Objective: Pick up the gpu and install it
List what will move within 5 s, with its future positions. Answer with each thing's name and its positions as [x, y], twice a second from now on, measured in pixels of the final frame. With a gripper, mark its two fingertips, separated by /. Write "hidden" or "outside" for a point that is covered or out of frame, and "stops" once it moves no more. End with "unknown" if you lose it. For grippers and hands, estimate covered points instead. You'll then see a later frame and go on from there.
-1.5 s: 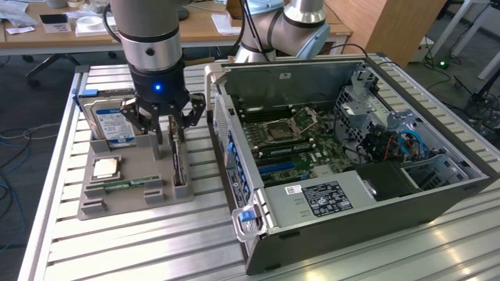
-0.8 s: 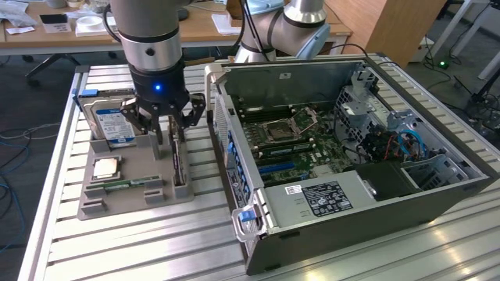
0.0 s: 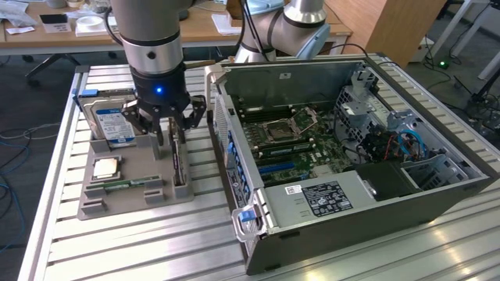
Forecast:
gripper: [182, 141]/[162, 143] [182, 144]/[163, 146] [183, 144]/[163, 146] [183, 146]/[163, 148] [183, 149]/[164, 150] [184, 150]/[165, 152] stops

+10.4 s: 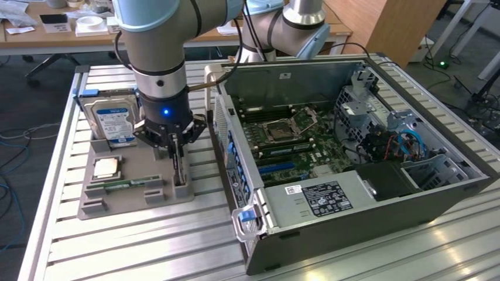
graphics card: [177, 158] [177, 158] [177, 156] [177, 154] [176, 152] [176, 150] [175, 147] [175, 144] [174, 141] [174, 137] [173, 133]
gripper: [180, 155]/[172, 156] [180, 155]/[172, 156] [180, 153]/[172, 154] [179, 151]/[171, 152] [179, 149]/[171, 150] [179, 146]/[170, 147] [178, 143]/[170, 144] [178, 140]/[169, 141] [177, 137]/[169, 138] [177, 133]/[168, 134] [176, 128]/[167, 129]

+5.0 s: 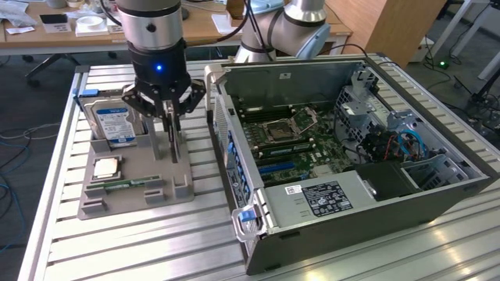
graphics card: [173, 133] [173, 129] [172, 124] [171, 119] [171, 115] [170, 109] [169, 104] [168, 99] [167, 94] [166, 90] [166, 87]
gripper: [176, 128]/[167, 129] [176, 124]/[167, 124] [175, 119]/[166, 119] [174, 114]/[165, 115] [174, 109]/[164, 110] [173, 104]/[163, 105] [172, 98]/[162, 99] [171, 91]/[161, 92] [171, 86]/[160, 86] stops

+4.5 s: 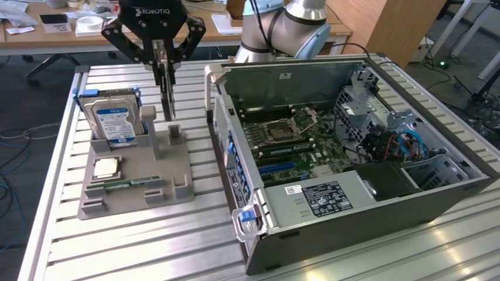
graphics card: [166, 90] [166, 87] [166, 85] [166, 83] [166, 80] [166, 80] [166, 79] [166, 79] stops
gripper: [170, 82]/[160, 83] [170, 82]/[160, 83] [170, 77]/[159, 78] [169, 73]/[158, 73] stops

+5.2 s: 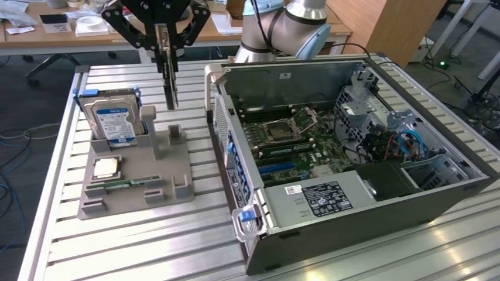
graphics card: [170, 77] [174, 77] [177, 77] [181, 77] [184, 76] [188, 76] [191, 76] [194, 76] [197, 75] [199, 75] [202, 75]
gripper: [173, 70]/[162, 71] [176, 70]/[165, 70] [180, 69]/[169, 70] [183, 69]/[172, 70] [186, 69]/[176, 70] [190, 69]/[179, 69] [194, 68]/[183, 69] [197, 68]/[187, 69] [199, 68]/[189, 69] [201, 68]/[191, 69] [204, 68]/[193, 68]

